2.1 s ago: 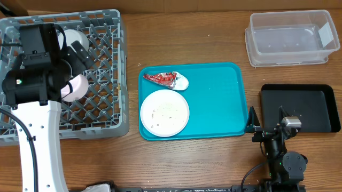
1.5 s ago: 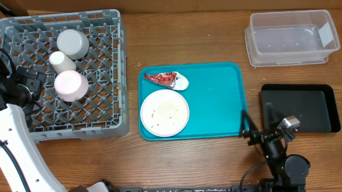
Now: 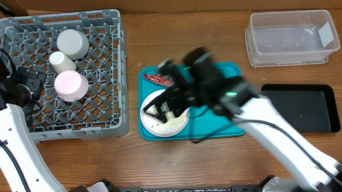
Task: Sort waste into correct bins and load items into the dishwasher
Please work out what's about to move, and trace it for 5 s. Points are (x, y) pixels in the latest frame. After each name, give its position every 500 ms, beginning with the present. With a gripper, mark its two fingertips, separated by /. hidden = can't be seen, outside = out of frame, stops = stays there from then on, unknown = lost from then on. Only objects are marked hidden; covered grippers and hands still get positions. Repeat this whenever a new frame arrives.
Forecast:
small pale pink plate: (165, 113) (165, 113) (165, 113) (165, 113) (172, 113) (179, 112) (186, 111) (203, 109) (218, 96) (261, 73) (291, 77)
robot's right gripper: (143, 114)/(161, 98) (138, 131)/(149, 122) (139, 132)/(151, 122) (145, 129)/(152, 122) (150, 128)/(151, 127) (157, 126)/(157, 126) (167, 121)/(167, 121) (182, 114)/(182, 114) (197, 94)/(197, 94) (233, 65)/(233, 65) (279, 60)/(279, 60)

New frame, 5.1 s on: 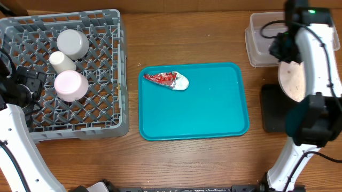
small pale pink plate: (297, 79) (299, 86) (301, 89) (313, 89) (317, 85) (318, 85) (317, 84) (315, 85) (310, 86) (289, 80) (244, 79)
robot's right gripper: (283, 60)/(284, 60) (296, 64)/(296, 65) (306, 66)/(306, 66) (326, 68)/(326, 68) (327, 65)/(327, 65) (334, 66)/(334, 66) (335, 65)/(335, 65) (335, 64)/(335, 64) (318, 63)/(318, 63) (303, 59)/(303, 59) (240, 63)/(240, 63)

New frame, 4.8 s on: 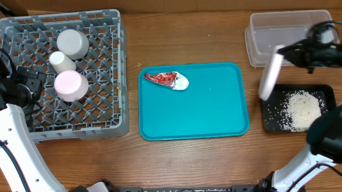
small pale pink plate: (271, 73) (204, 88) (176, 109) (174, 109) (172, 114) stops
robot's left gripper: (30, 117)/(39, 84) (30, 117)/(39, 84) (30, 117)/(39, 84) (30, 117)/(39, 84) (30, 117)/(39, 84) (30, 117)/(39, 84) (30, 117)/(39, 84) (47, 118)/(54, 86) (132, 91)/(156, 75) (196, 99)/(206, 100) (198, 110)/(201, 110)
robot's right gripper: (272, 54)/(272, 54) (187, 81)/(187, 81) (154, 105)/(154, 105) (154, 105)/(154, 105) (145, 111)/(172, 109) (192, 72)/(219, 79) (275, 47)/(296, 66) (313, 42)/(330, 65) stops

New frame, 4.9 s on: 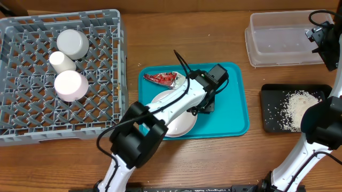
small pale pink plate: (173, 113) (174, 109) (171, 89) (147, 66) (124, 44) (114, 35) (108, 34) (95, 31) (102, 38) (109, 36) (116, 46)
robot's left gripper: (196, 108)/(203, 109) (199, 112)/(199, 112) (189, 82)/(189, 82) (138, 34)/(138, 34) (105, 28)/(105, 28) (108, 30)/(108, 30) (103, 30)/(103, 30) (93, 25)/(93, 25) (110, 38)/(110, 38) (108, 33)/(108, 33) (105, 38)/(108, 36)

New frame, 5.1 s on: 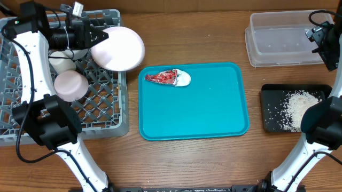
small pale pink plate: (118, 49) (151, 45) (152, 44) (153, 44) (154, 44) (147, 40) (116, 25) (103, 20) (110, 24) (97, 26) (101, 26)
robot's left gripper: (104, 37)/(108, 35) (105, 36)/(109, 32) (152, 37)/(165, 42) (164, 34)/(178, 40) (168, 49)/(177, 53) (174, 52)/(174, 52) (149, 2)/(149, 2) (95, 6)/(95, 6) (100, 10)/(100, 10) (91, 12)/(91, 12) (102, 11)/(102, 11)

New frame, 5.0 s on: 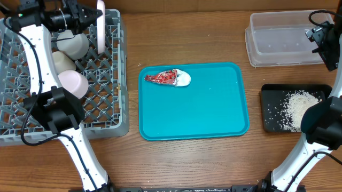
small pale pink plate: (101, 26) (110, 19) (107, 32) (107, 39) (109, 42) (115, 41) stops
robot's left gripper: (102, 11)/(102, 11) (102, 2)/(102, 2) (101, 13)/(102, 11) (104, 17)/outside (88, 38)/(98, 18) (77, 47)/(87, 31) (44, 58)/(45, 34) (19, 84)/(31, 59) (17, 86)/(30, 61) stops
robot's right gripper: (314, 42)/(330, 65) (314, 42)/(330, 65) (314, 42)/(330, 65) (314, 42)/(330, 65) (314, 42)/(330, 65) (314, 42)/(330, 65) (314, 42)/(330, 65) (313, 41)/(328, 64) (251, 38)/(265, 57) (172, 75)/(195, 77) (185, 71)/(202, 74)

